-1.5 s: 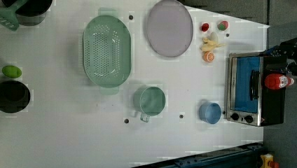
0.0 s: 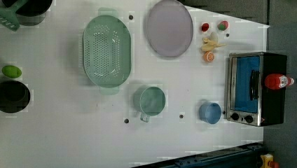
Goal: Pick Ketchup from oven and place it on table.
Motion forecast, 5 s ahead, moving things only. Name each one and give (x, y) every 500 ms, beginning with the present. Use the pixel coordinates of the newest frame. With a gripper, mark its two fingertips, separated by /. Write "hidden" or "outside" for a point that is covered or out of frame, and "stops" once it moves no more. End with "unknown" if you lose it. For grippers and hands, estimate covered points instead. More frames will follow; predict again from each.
red ketchup bottle: (278, 81) (278, 81) (278, 81) (278, 81) (284, 82) (291, 78) (290, 66) (281, 57) (235, 72) (213, 82) (206, 85)
black robot gripper: outside outside outside (284, 75)/(283, 93) (286, 76)/(286, 90) (294, 71)/(294, 84) (288, 60)/(291, 71) (273, 56)/(279, 65) (226, 73)/(233, 81) (208, 81)/(215, 89) (207, 79)/(216, 90)

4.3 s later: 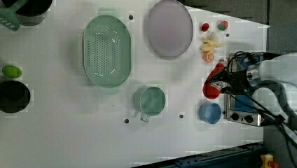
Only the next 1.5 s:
red ketchup bottle: (215, 81) (209, 84) (202, 87) (199, 88)

